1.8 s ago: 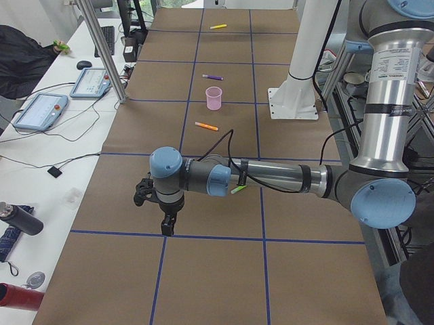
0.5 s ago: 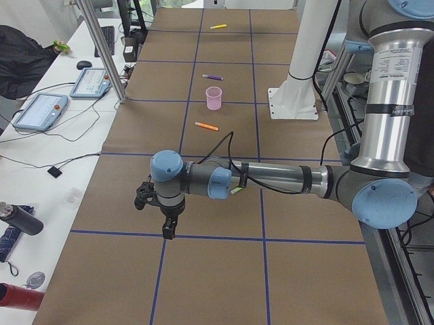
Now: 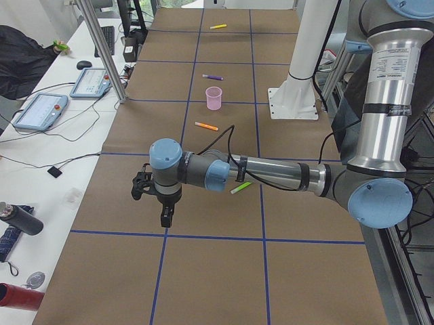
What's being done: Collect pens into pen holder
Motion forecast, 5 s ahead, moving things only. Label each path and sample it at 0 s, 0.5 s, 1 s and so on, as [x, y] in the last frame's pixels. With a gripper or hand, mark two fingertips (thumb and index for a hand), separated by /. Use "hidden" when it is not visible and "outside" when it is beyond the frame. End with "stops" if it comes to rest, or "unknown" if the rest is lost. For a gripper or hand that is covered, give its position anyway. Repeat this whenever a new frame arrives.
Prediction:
robot's left gripper: [169, 225]/[174, 202] [174, 206]/[172, 184] [203, 192]/[197, 173] [227, 188]/[217, 172] [239, 185]/[228, 171] [241, 189]/[231, 175] [241, 192]/[232, 179] [241, 193]/[232, 182] [240, 194]/[232, 185] stops

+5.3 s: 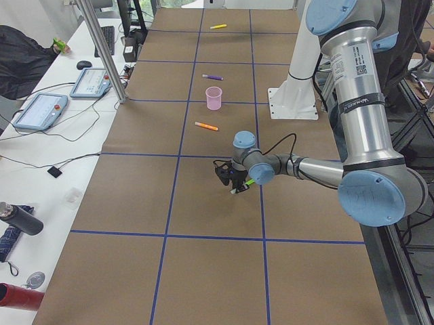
green pen: [243, 186] [232, 173] [221, 159] [207, 143] [187, 118] [180, 101] [181, 88] [184, 81] [183, 82] [186, 82] [187, 82]
human hand on the left: outside outside outside outside [362, 112]/[366, 116] [362, 112]/[366, 116] [361, 112]/[366, 116] [359, 112]/[364, 117] [358, 114]/[363, 119] [357, 116]/[360, 121] [350, 124]/[354, 129]
robot's left gripper: [237, 192]/[235, 189] [236, 189]/[235, 187] [226, 173]/[225, 171] [196, 142]/[196, 139] [174, 111]/[176, 108] [170, 98]/[171, 96] [173, 84]/[174, 82] [176, 78]/[177, 75] [176, 79]/[176, 76] [180, 78]/[181, 76] [182, 77]/[183, 74]
robot's right gripper: [211, 4]/outside [211, 4]/outside [212, 5]/[214, 1] [212, 8]/[214, 3] [212, 10]/[213, 5] [212, 11]/[213, 7] [212, 13]/[213, 8] [210, 19]/[209, 14] [209, 22]/[208, 17] [212, 25]/[209, 19] [213, 26]/[211, 21]

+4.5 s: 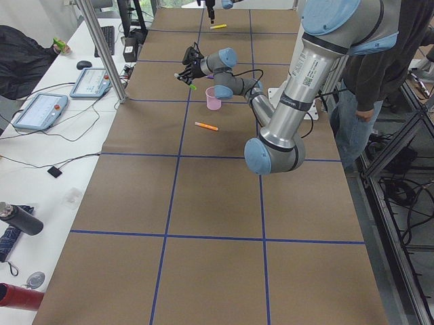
green pen: [186, 82] [187, 82] [189, 81] [189, 82] [189, 83] [189, 83] [189, 82] [191, 82] [201, 82] [209, 83] [210, 84]
yellow pen: [218, 26] [218, 26] [218, 26] [218, 26] [218, 26] [218, 26] [218, 26] [216, 24] [212, 22] [209, 19] [208, 19]
human hand on the left: [357, 116]/[360, 121] [350, 124]/[354, 130] [343, 133]/[348, 138] [340, 133]/[346, 139] [341, 132]/[345, 139] [352, 130]/[351, 136] [360, 128]/[355, 134] [360, 126]/[354, 133] [357, 125]/[351, 132] stops
human hand on the right: outside outside outside outside [402, 120]/[400, 125] [404, 124]/[402, 129] [405, 127]/[404, 133] stops
robot's left gripper: [180, 78]/[181, 76] [182, 77]/[183, 74] [182, 78]/[183, 76] [182, 79]/[183, 77] [182, 80]/[183, 77] [182, 79]/[183, 77] [182, 80]/[183, 77] [184, 79]/[185, 77] [193, 79]/[194, 76] [203, 80]/[203, 78] [207, 83]/[208, 80]
robot's right gripper: [212, 25]/[209, 19] [213, 26]/[211, 21] [214, 28]/[211, 23] [213, 29]/[211, 25] [214, 30]/[212, 26] [214, 30]/[213, 27] [214, 29]/[213, 28] [210, 25]/[209, 24] [206, 23]/[205, 22] [203, 21]/[203, 20] [201, 20]/[201, 19]

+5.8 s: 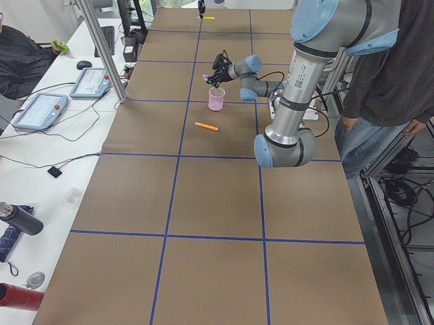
green pen: [212, 85] [211, 87] [209, 90] [212, 95] [215, 98] [215, 98] hidden hidden hidden hidden hidden
yellow pen: [206, 18] [206, 17] [206, 17] [205, 15] [203, 14] [197, 10] [191, 10] [186, 12] [183, 16] [182, 18] [182, 19]
robot's left gripper: [207, 83]/[208, 80] [203, 86]/[204, 84] [202, 87]/[203, 85] [202, 89]/[203, 86] [202, 91]/[207, 79] [196, 98]/[202, 86] [198, 111]/[203, 98] [199, 119]/[204, 107] [199, 126]/[205, 115] [199, 128]/[204, 118] [200, 126]/[202, 122]
robot's right gripper: [201, 19]/[200, 19] [201, 19]/[200, 18] [200, 19]/[200, 18] [200, 17]/[199, 17] [196, 13]/[195, 12] [187, 6]/[187, 6] [182, 5]/[182, 4] [179, 9]/[178, 8] [176, 13]/[175, 12] [176, 17]/[175, 17] [176, 18]/[175, 17]

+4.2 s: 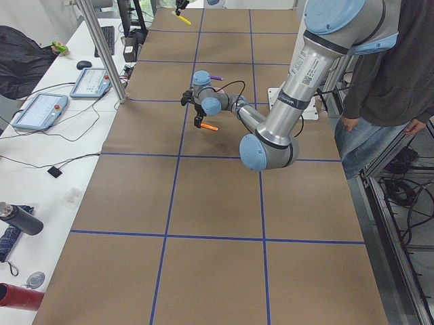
orange pen: [206, 126] [206, 126] [206, 126] [201, 121] [195, 116] [190, 110] [185, 109] [180, 108] stops
yellow pen: [182, 18] [182, 19] [182, 20] [182, 25] [183, 31] [184, 37] [190, 52] [197, 67] hidden hidden hidden
human hand on the left: [356, 125]/[350, 131] [356, 125]/[350, 131] [357, 125]/[351, 131] [359, 132]/[352, 139] [361, 142]/[355, 147] [363, 151]/[357, 157] [367, 166]/[361, 170] [370, 181]/[365, 184] outside outside outside
human hand on the right: [406, 128]/[405, 133] [406, 128]/[405, 134] [407, 129]/[406, 134] [409, 129]/[408, 135] [413, 130]/[411, 136] [416, 131]/[414, 137] outside outside outside outside outside
robot's left gripper: [199, 128]/[205, 117] [200, 127]/[203, 119] [200, 126]/[202, 122] [201, 125]/[202, 123] [194, 121]/[195, 119] [181, 110]/[182, 108] [171, 105]/[172, 102] [170, 106]/[171, 103] stops
robot's right gripper: [176, 16]/[175, 15] [176, 18]/[175, 17] [176, 18]/[175, 17] [176, 18]/[175, 17] [174, 19]/[173, 18] [178, 33]/[177, 33] [185, 49]/[184, 49] [192, 65]/[191, 65] [200, 75]/[199, 75] [204, 82]/[202, 82] [205, 85]/[203, 85]

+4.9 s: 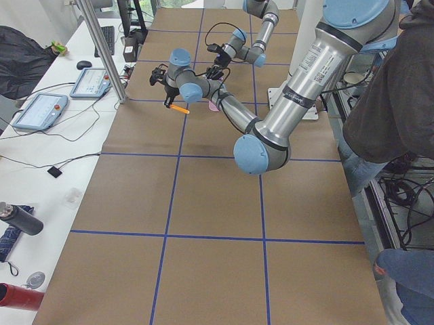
orange pen: [177, 108] [178, 100] [179, 92] [180, 84] [196, 78] [203, 77] [205, 78] [206, 79] [205, 83] [206, 86] [208, 89]
robot's left gripper: [168, 108]/[169, 105] [167, 102]/[168, 99] [164, 91]/[165, 89] [173, 83]/[174, 80] [192, 74]/[193, 71] [200, 76]/[201, 73] [201, 75]/[202, 73] [199, 78]/[200, 75] [198, 81]/[200, 79] [199, 84]/[200, 82] [200, 86]/[202, 84]
robot's right gripper: [205, 85]/[203, 85] [208, 84]/[201, 82] [203, 73]/[197, 71] [197, 59]/[195, 55] [197, 59]/[200, 54] [198, 63]/[203, 57] [197, 70]/[202, 63] [202, 76]/[206, 69] stops

